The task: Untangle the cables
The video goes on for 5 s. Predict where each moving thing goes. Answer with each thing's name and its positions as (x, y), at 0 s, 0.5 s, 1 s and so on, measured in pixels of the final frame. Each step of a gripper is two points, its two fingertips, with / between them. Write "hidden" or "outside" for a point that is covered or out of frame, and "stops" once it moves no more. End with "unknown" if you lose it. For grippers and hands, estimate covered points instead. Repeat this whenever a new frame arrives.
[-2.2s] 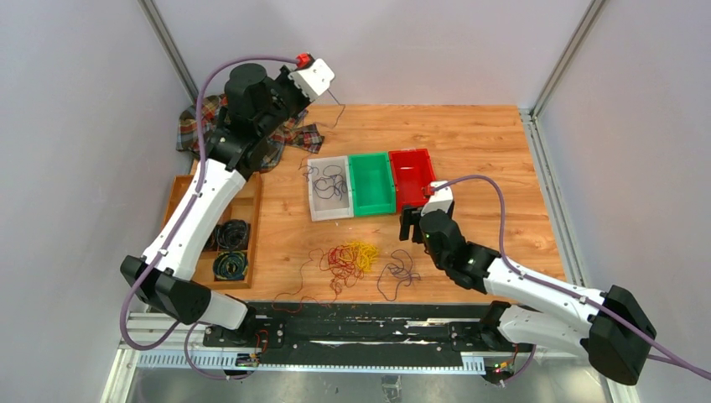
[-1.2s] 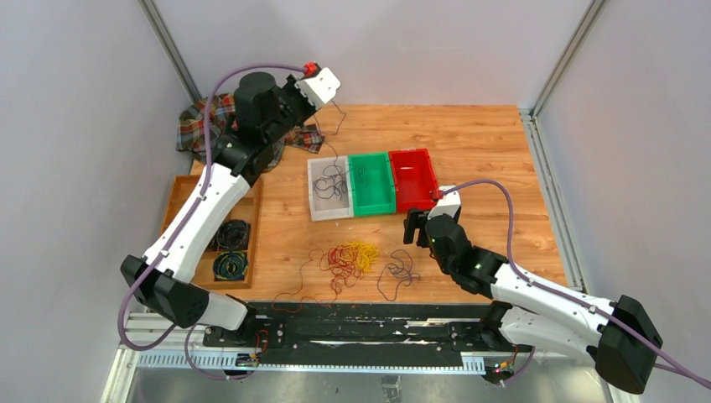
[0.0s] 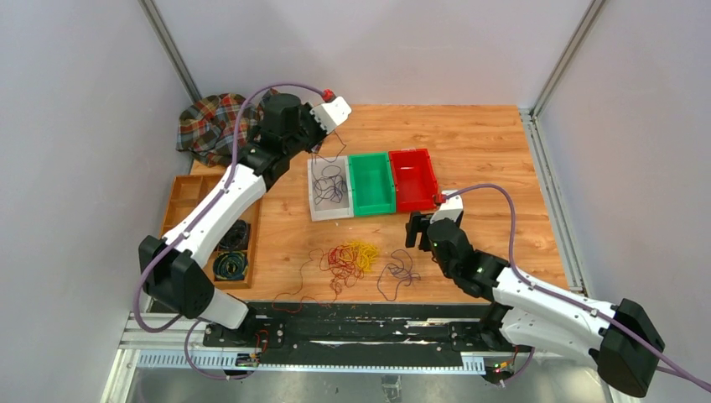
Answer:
purple cable: (398, 273) (398, 273) (398, 273) (398, 273) (398, 273) (398, 273) (398, 273) (398, 273) (398, 273) (398, 272) (401, 248)
robot's left gripper: (320, 123)/(320, 123) (324, 138)/(324, 138) (326, 158)/(326, 158) (332, 171)/(332, 171) (337, 170)/(338, 172) (325, 139)/(338, 161) (328, 172)/(335, 194) (328, 174)/(331, 184) (328, 152)/(338, 181) (323, 156)/(335, 186) (319, 166)/(332, 198)
robot's right gripper: (408, 223)/(435, 221) (412, 221)/(439, 220) (413, 223)/(440, 223) (419, 221)/(445, 222) (423, 220)/(450, 221) (423, 220)/(450, 221) (422, 223)/(448, 224) (419, 227)/(446, 227) (407, 240)/(432, 237) (405, 257)/(413, 255) (409, 229)/(410, 228)

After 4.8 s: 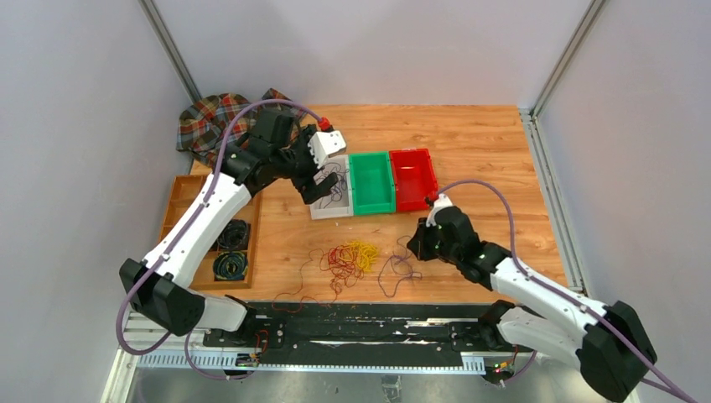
purple cable: (398, 268) (408, 201) (361, 152) (338, 164) (329, 185) stops
thin orange-red cable: (320, 275) (320, 275) (320, 275) (320, 275) (320, 275) (320, 275) (320, 275) (320, 275) (320, 275) (319, 271) (314, 256)
robot's left gripper: (318, 161)/(332, 192) (323, 172)/(335, 202) (294, 161)/(315, 190) (267, 159)/(294, 184) (267, 161)/(294, 186) (268, 163)/(294, 189) (272, 167)/(296, 194) (288, 209)/(303, 236) (306, 232)/(316, 258) (312, 248)/(313, 249) (309, 193)/(309, 193)
robot's right gripper: (408, 244)/(409, 244) (411, 191)/(412, 191) (373, 134)/(374, 133) (336, 146)/(337, 146) (331, 165)/(332, 165) (330, 180)/(340, 175) (324, 173)/(336, 168) (340, 177)/(361, 167) (389, 230)/(410, 223) (391, 231)/(412, 224) (362, 226)/(384, 212)

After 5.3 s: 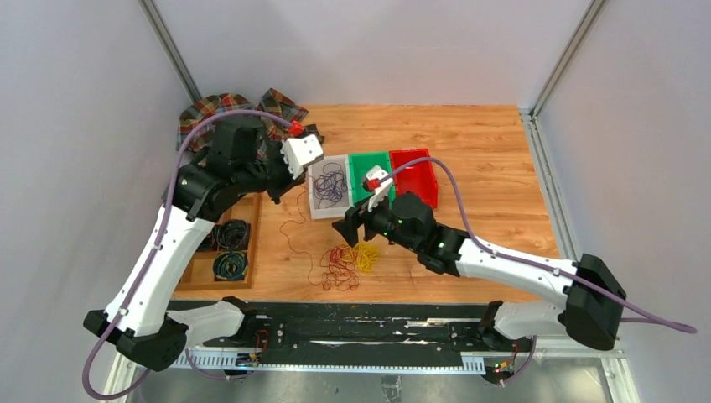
thin orange-red cable: (312, 249) (308, 238) (313, 238) (328, 249) (330, 249) (332, 250) (331, 249) (329, 227) (324, 192) (310, 168) (298, 151)
red cable: (341, 268) (339, 270) (336, 265) (336, 255) (336, 255) (336, 254) (336, 254) (339, 247) (334, 211) (336, 205) (337, 203)
robot's left gripper: (306, 180)/(306, 180) (298, 163)/(298, 163) (293, 168)/(293, 168) (292, 206)/(301, 236) (308, 204)/(312, 242) (314, 220)/(314, 229) (312, 218)/(312, 218) (309, 172)/(309, 172) (295, 133)/(295, 133) (243, 67)/(243, 67) (259, 79)/(259, 79)
robot's right gripper: (333, 223)/(354, 205) (306, 249)/(322, 229) (314, 252)/(314, 251) (331, 220)/(331, 219) (330, 220)/(330, 219) (323, 220)/(324, 220) (321, 221)/(324, 219) (311, 217)/(321, 209) (320, 227)/(330, 220) (352, 249)/(358, 246) (352, 245)/(372, 231)

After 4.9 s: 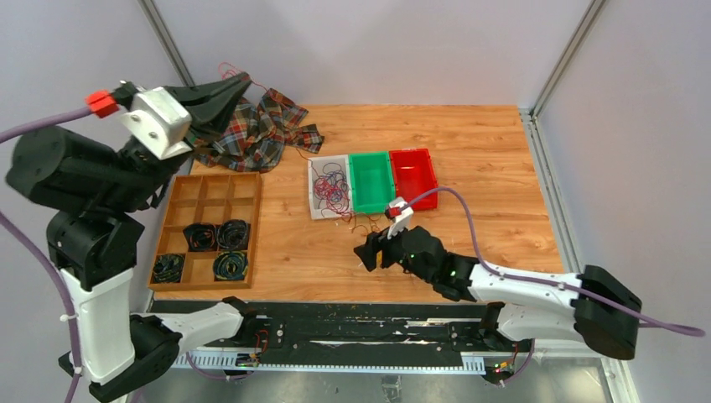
thin orange-red cable: (297, 147) (314, 182) (311, 176) (311, 176) (311, 180) (310, 173) (311, 156) (248, 91) (236, 72) (302, 115) (368, 158)
red cable: (338, 201) (329, 214) (332, 216) (330, 216) (331, 223) (341, 221) (376, 221) (390, 239) (397, 249) stops
robot's left gripper: (253, 73)/(253, 73) (278, 97)/(278, 97) (272, 103)/(272, 103) (274, 106)/(274, 106) (275, 107)/(275, 107) (274, 108)/(274, 108) (258, 98)/(258, 98) (194, 42)/(194, 42) (222, 62)/(222, 62) (319, 114)/(319, 114) (367, 131)/(367, 131)
robot's right gripper: (355, 248)/(374, 236) (329, 229)/(347, 209) (325, 216)/(333, 208) (326, 216)/(342, 200) (324, 202)/(341, 189) (327, 191)/(328, 190) (393, 199)/(394, 199) (414, 231)/(415, 230) (414, 233)/(415, 232) (413, 229)/(414, 229) (417, 234)/(418, 234)

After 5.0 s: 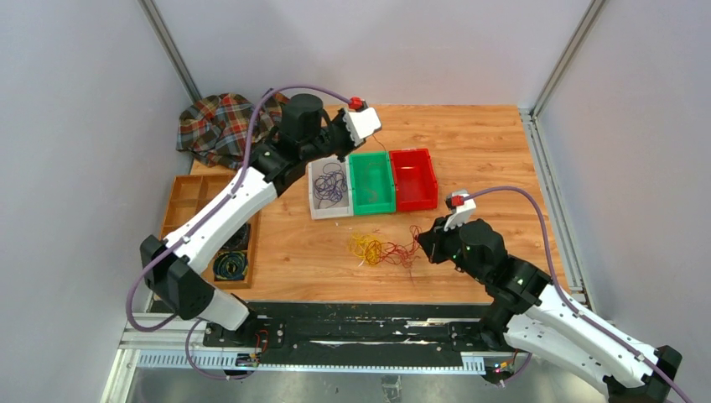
thin orange-red cable: (374, 163) (375, 178) (374, 183) stops
red cable: (400, 253) (403, 256) (403, 256) (403, 257) (403, 257) (403, 257) (402, 257) (403, 255) (403, 249) (400, 242) (397, 238)
robot's left gripper: (369, 133)/(369, 133) (385, 133)/(385, 133) (389, 125)/(389, 125) (395, 160)/(395, 160) (386, 174)/(386, 174) (379, 169)/(379, 169) (380, 179)/(381, 182) (380, 156)/(388, 182) (387, 191)/(387, 218) (394, 220)/(391, 241) (391, 228)/(391, 238)
robot's right gripper: (418, 235)/(418, 235) (421, 242)/(422, 241) (423, 244)/(423, 244) (423, 246)/(424, 245) (424, 249)/(425, 248) (425, 251)/(426, 251) (426, 251)/(427, 251) (426, 246)/(427, 246) (426, 234)/(427, 234) (416, 219)/(416, 219) (409, 219)/(410, 220)

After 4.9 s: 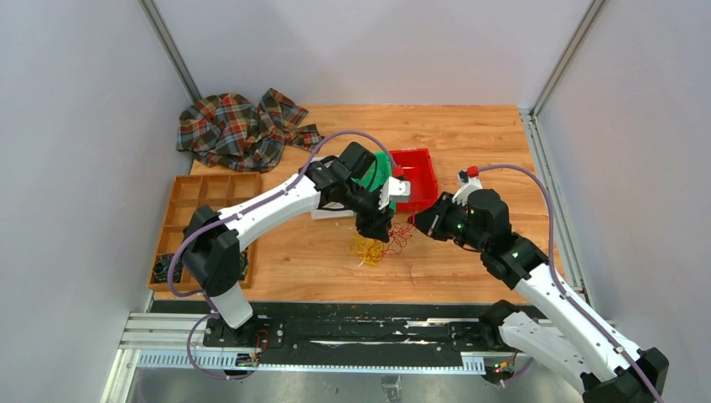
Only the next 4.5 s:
red cable: (398, 237) (387, 238) (378, 226) (377, 226) (371, 227) (365, 227) (363, 225) stops
yellow cable: (370, 248) (368, 248) (368, 248) (368, 249) (366, 251) (364, 253) (359, 261) (352, 260) (349, 255) (349, 255)
robot's left gripper: (390, 229)/(390, 241) (390, 230)/(390, 230) (370, 213)/(370, 213) (371, 206)/(371, 207) (365, 201)/(366, 201) (363, 205)/(363, 205) (363, 206)/(363, 206) (359, 199)/(359, 199) (356, 195)/(356, 195) (358, 189)/(358, 189)
robot's right gripper: (410, 219)/(410, 219) (408, 220)/(409, 221) (415, 219)/(422, 222) (408, 216)/(424, 218) (376, 215)/(398, 205) (367, 189)/(391, 181) (383, 193)/(406, 189) (386, 201)/(410, 193) (394, 180)/(417, 169) (354, 210)/(363, 191)

